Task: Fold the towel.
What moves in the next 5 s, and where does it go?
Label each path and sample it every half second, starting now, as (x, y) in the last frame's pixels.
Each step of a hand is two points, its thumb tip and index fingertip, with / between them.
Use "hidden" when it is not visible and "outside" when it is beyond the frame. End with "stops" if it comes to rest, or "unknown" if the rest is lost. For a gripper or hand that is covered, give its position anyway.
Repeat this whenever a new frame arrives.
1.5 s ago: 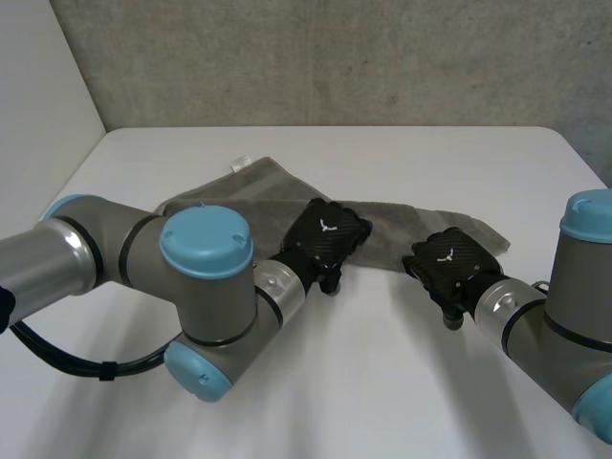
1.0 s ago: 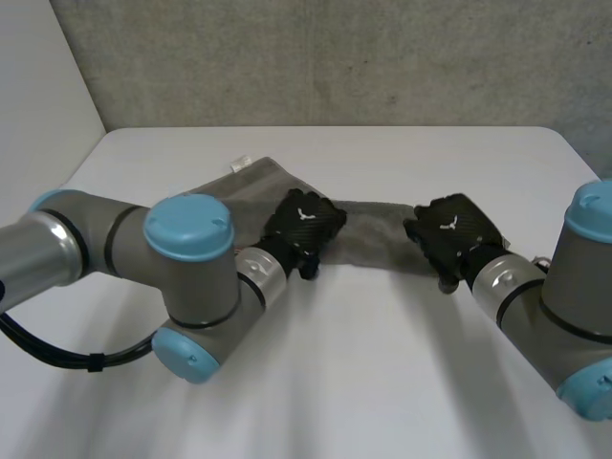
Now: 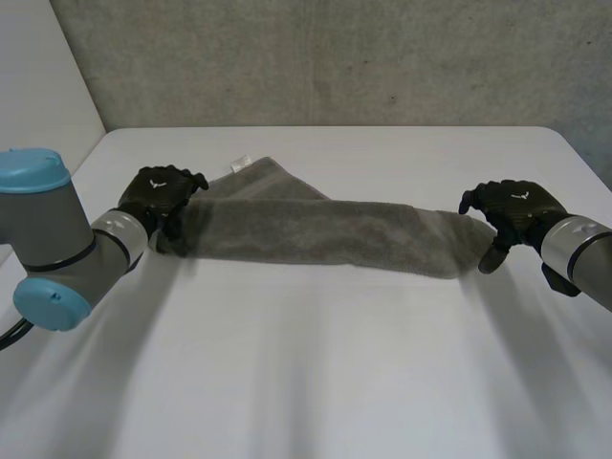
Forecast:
grey towel: (322, 226) (322, 226) (322, 226) (321, 225) (321, 227) (327, 215) (320, 158) (317, 164) (311, 163) (310, 196) (325, 280)
left black robot hand: (182, 253)/(206, 187) (182, 260)/(205, 202) (182, 266)/(204, 217) (184, 262)/(202, 220) (185, 257)/(203, 219) (164, 194)/(180, 165) (124, 105)/(142, 63) (116, 100)/(137, 56) (121, 97)/(143, 54) (170, 168)/(185, 135) (189, 277)/(210, 230)
right black robot hand: (486, 269)/(463, 210) (468, 272)/(449, 225) (451, 276)/(435, 239) (458, 259)/(442, 230) (466, 258)/(449, 232) (478, 216)/(462, 188) (543, 107)/(519, 69) (547, 104)/(523, 66) (542, 103)/(521, 65) (504, 176)/(481, 143) (497, 288)/(454, 247)

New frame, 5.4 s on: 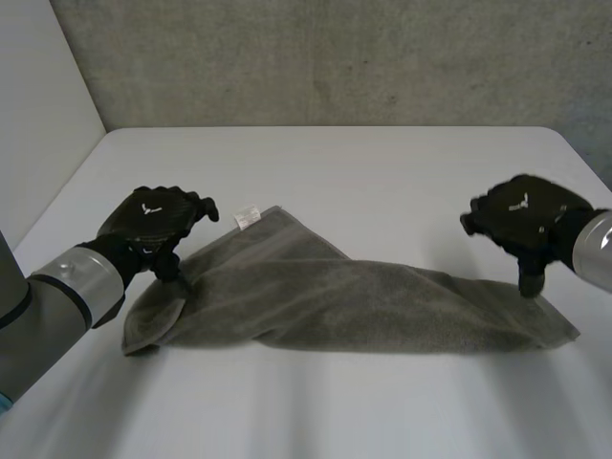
grey towel: (329, 298) (329, 298) (329, 299) (284, 244) (268, 258) (226, 260) (214, 247) (239, 246) (284, 254) (319, 261) (314, 263)
left black robot hand: (185, 295)/(215, 219) (179, 314)/(207, 246) (170, 333)/(186, 283) (132, 139)/(145, 103) (130, 165)/(147, 124) (89, 192)/(123, 130) (75, 165)/(112, 100) (97, 181)/(130, 124) (137, 232)/(164, 186) (166, 276)/(190, 238) (158, 288)/(185, 245)
right black robot hand: (530, 293)/(468, 229) (456, 294)/(424, 240) (451, 312)/(426, 272) (473, 156)/(455, 122) (408, 226)/(375, 161) (305, 282)/(267, 205) (287, 242)/(261, 193) (318, 231)/(291, 185) (368, 252)/(328, 188) (397, 268)/(349, 196) (366, 279)/(342, 251)

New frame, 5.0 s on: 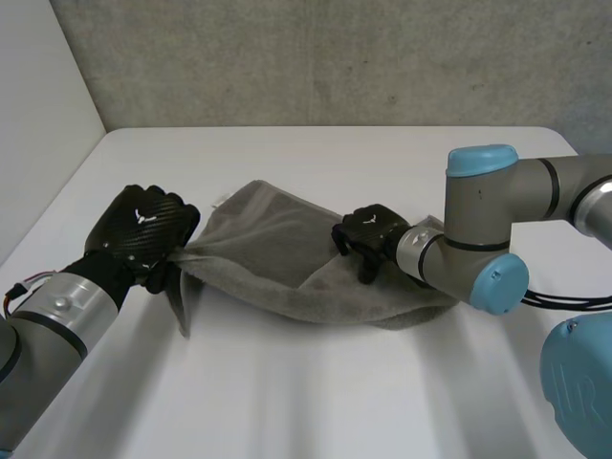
grey towel: (314, 263) (311, 193) (299, 233) (294, 266) (299, 271) (299, 269) (303, 258) (325, 245) (337, 231) (333, 273) (330, 282)
left black robot hand: (158, 288)/(185, 245) (149, 186)/(169, 147) (152, 264)/(179, 219) (154, 318)/(186, 268) (151, 313)/(185, 262) (150, 311)/(182, 260) (149, 311)/(180, 260) (139, 302)/(167, 252) (99, 244)/(129, 180) (133, 252)/(160, 206) (146, 261)/(172, 211)
right black robot hand: (366, 279)/(342, 251) (406, 129)/(390, 94) (443, 250)/(405, 205) (464, 328)/(415, 271) (463, 334)/(422, 275) (469, 355)/(437, 312) (500, 308)/(471, 273) (562, 259)/(535, 227) (598, 208)/(575, 177) (533, 245)/(506, 221) (509, 259)/(479, 218)

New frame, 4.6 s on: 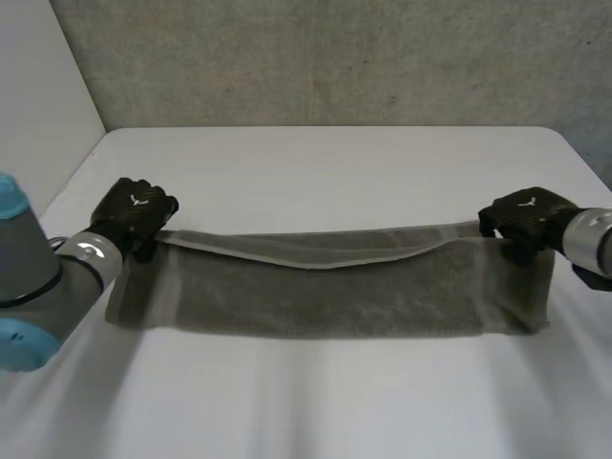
grey towel: (331, 284) (330, 281) (330, 278) (330, 278) (360, 279) (392, 283) (346, 284) (339, 289) (337, 290) (339, 289) (341, 289)
left black robot hand: (144, 257)/(170, 217) (147, 262)/(173, 209) (149, 267)/(175, 201) (160, 276)/(183, 194) (163, 280)/(186, 194) (159, 273)/(182, 187) (188, 277)/(214, 188) (265, 298)/(298, 202) (295, 305)/(325, 215) (257, 295)/(267, 215) (246, 300)/(252, 219)
right black robot hand: (515, 257)/(488, 234) (508, 260)/(477, 214) (500, 262)/(467, 193) (519, 322)/(491, 272) (578, 296)/(557, 262) outside (355, 280)/(314, 228) (417, 329)/(373, 254) (442, 350)/(402, 281) (449, 341)/(416, 293) (459, 333)/(427, 285)

